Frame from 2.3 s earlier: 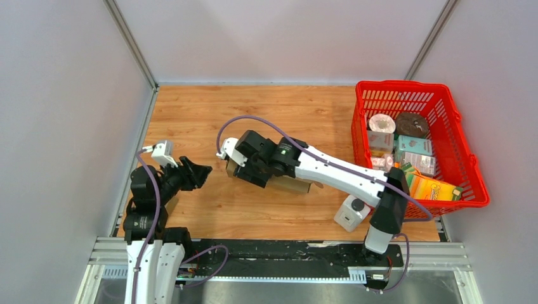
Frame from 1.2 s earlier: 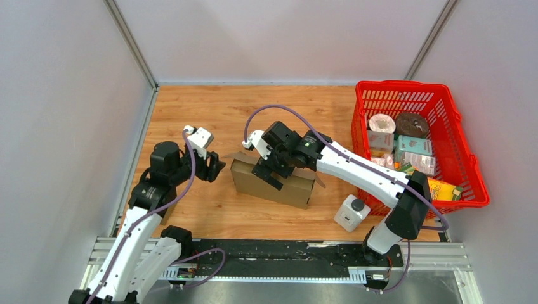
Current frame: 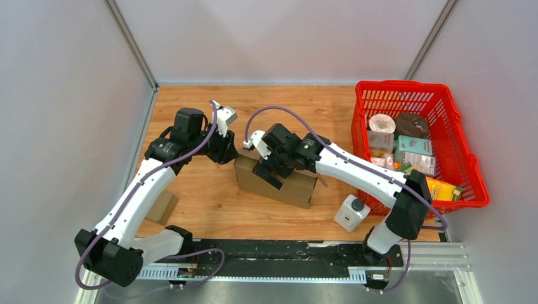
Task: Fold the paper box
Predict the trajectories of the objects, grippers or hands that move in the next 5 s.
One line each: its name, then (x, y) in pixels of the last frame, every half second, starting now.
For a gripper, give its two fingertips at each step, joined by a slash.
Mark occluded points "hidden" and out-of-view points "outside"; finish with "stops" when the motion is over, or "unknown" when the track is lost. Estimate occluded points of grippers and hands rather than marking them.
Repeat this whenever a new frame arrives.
robot's left gripper: (233, 151)/(239, 155) (227, 152)/(234, 158) (234, 154)/(234, 154) (233, 153)/(233, 153) (234, 164)/(234, 164) (234, 168)/(234, 168) stops
robot's right gripper: (273, 181)/(285, 159) (275, 181)/(289, 158) (274, 181)/(288, 159) (277, 181)/(290, 159) (268, 180)/(284, 161) (265, 172)/(284, 154) (266, 175)/(285, 156) (266, 174)/(284, 156) (275, 172)/(297, 156) (321, 185)/(335, 178) (319, 186)/(319, 186)

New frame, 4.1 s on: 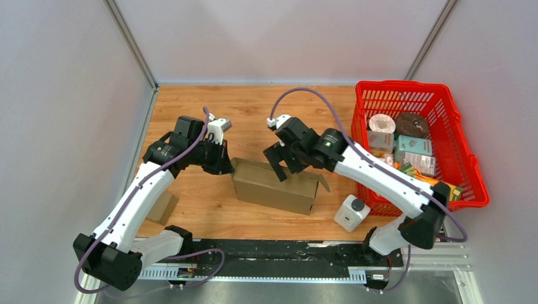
robot's left gripper: (235, 171)/(235, 171) (235, 171)/(235, 171) (236, 171)/(236, 171) (235, 171)/(235, 171) (235, 172)/(235, 172) (231, 173)/(231, 173) (232, 170)/(232, 170) (226, 174)/(235, 174) (220, 161)/(230, 159) (228, 167)/(229, 167) (224, 171)/(235, 169)
robot's right gripper: (280, 172)/(303, 157) (323, 185)/(332, 181) (318, 185)/(319, 185) (317, 181)/(317, 181) (315, 176)/(315, 176) (303, 182)/(323, 180) (308, 151)/(318, 156) (306, 157)/(311, 160) (305, 157)/(310, 159) (305, 160)/(309, 163) (301, 160)/(314, 160)

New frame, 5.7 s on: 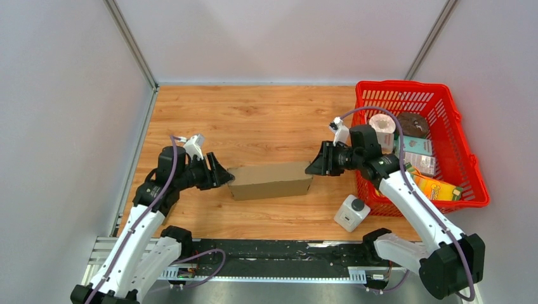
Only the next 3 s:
large brown cardboard box: (270, 181) (268, 185) (265, 188) (261, 190) (246, 187) (221, 180) (196, 173)
robot's left gripper: (224, 179)/(234, 177) (229, 185)/(233, 185) (201, 188)/(215, 182) (208, 172)/(219, 169) (307, 184)/(307, 184) (275, 193)/(275, 193) (227, 166)/(227, 166)
robot's right gripper: (306, 171)/(311, 171) (307, 180)/(311, 180) (290, 197)/(299, 195) (292, 183)/(314, 181) (332, 140)/(358, 137) (321, 152)/(347, 149) (308, 157)/(332, 153)

